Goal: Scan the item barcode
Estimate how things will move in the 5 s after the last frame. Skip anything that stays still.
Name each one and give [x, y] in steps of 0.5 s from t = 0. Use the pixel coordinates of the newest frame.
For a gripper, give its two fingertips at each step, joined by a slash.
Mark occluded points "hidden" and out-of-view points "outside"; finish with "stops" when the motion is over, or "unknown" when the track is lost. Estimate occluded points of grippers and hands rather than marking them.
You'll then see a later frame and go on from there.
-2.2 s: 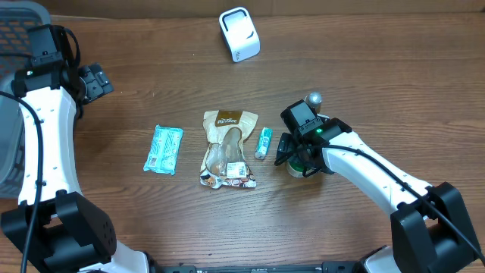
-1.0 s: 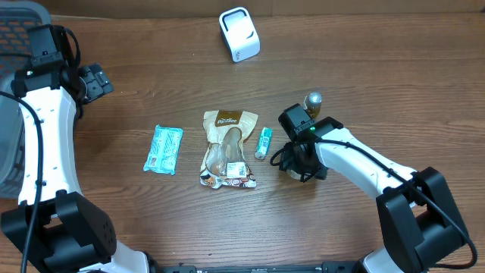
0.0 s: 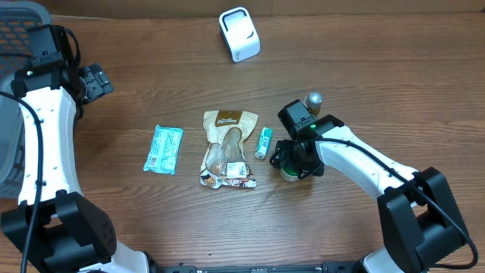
robot's right gripper: [280, 164]/[305, 168] [282, 163]/[308, 167] [284, 166]/[310, 166] [282, 166]/[313, 172] [288, 167]/[315, 166] [291, 165]/[313, 168] [282, 158]/[314, 168] [281, 148]/[317, 153] [280, 146]/[316, 150] [281, 146]/[317, 151] [282, 162]/[314, 166]

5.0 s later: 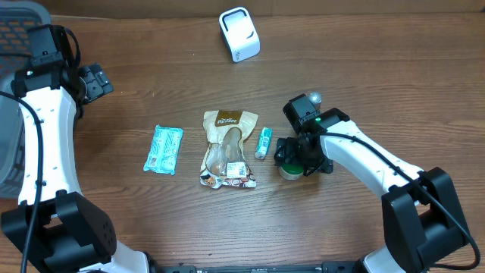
white jar with green lid: [292, 165] [293, 166] [293, 166] [293, 166] [294, 167] [294, 167] [294, 167] [294, 167] [294, 167] [294, 167] [283, 152]
robot's right gripper: [282, 162]/[314, 166] [284, 161]/[310, 165] [282, 163]/[309, 166] [281, 163]/[309, 164] [283, 167]/[309, 168] [282, 166]/[310, 168] [280, 167]/[310, 168] [284, 167]/[305, 168] [284, 167]/[305, 168] [284, 167]/[305, 168] [278, 152]/[301, 154]

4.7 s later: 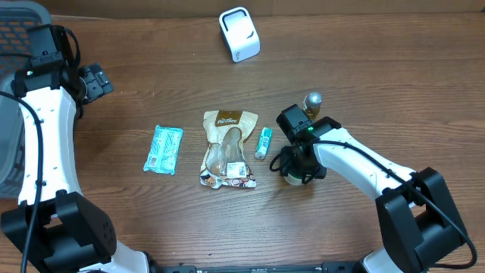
white jar with green lid: [296, 171] [274, 140] [256, 145] [241, 149] [245, 144] [263, 104] [263, 42] [246, 5] [234, 7] [232, 12] [235, 13]
robot's right gripper: [287, 172]/[309, 173] [258, 138]/[279, 141] [232, 149]/[249, 159] [227, 140]/[242, 157] [229, 136]/[245, 153] [252, 115]/[274, 120] [267, 35]/[294, 34] outside [226, 5]/[246, 5] [225, 10]/[244, 10] [231, 7]/[249, 7]

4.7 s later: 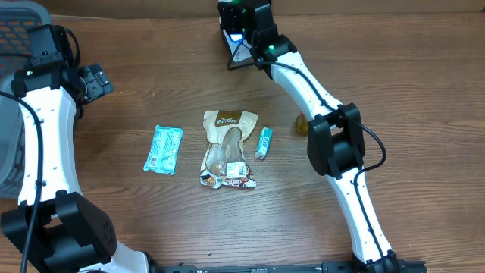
white jar with green lid: [232, 14] [236, 13] [241, 12] [301, 56] [375, 112] [371, 134] stops
robot's right gripper: [229, 10]/[248, 11] [230, 13]/[248, 13] [233, 15]/[251, 15] [334, 20]/[358, 27] [364, 108]/[385, 119] [361, 132]/[381, 142] [362, 130]/[382, 140] [363, 129]/[383, 139] [357, 130]/[389, 145] [363, 98]/[398, 114] [319, 93]/[359, 100]

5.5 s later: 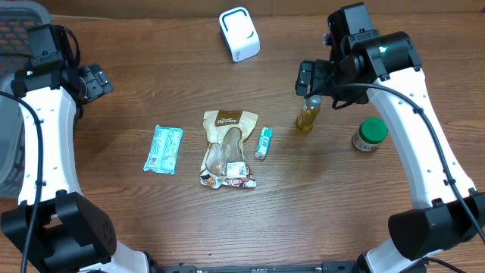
robot's right gripper: [299, 89]/[339, 94] [294, 94]/[331, 98] [292, 97]/[327, 101] [291, 104]/[325, 108] stops

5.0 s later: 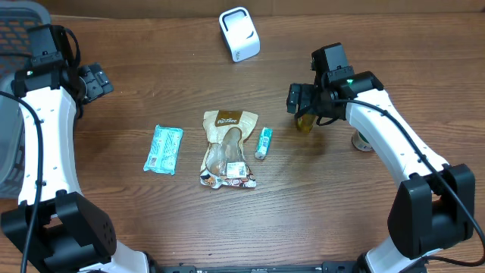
yellow bottle with silver cap: [308, 114] [308, 114] [308, 114] [308, 114] [308, 114] [308, 114] [310, 115] [313, 115] [311, 110] [306, 116] [305, 126]
robot's right gripper: [291, 104]/[325, 108] [291, 102]/[325, 106] [291, 102]/[325, 106] [291, 102]/[325, 106] [291, 102]/[325, 105] [291, 102]/[325, 105] [301, 105]/[319, 106] [316, 104]/[327, 106] [321, 96]/[327, 99] [317, 104]/[320, 107] [316, 114]/[319, 116]

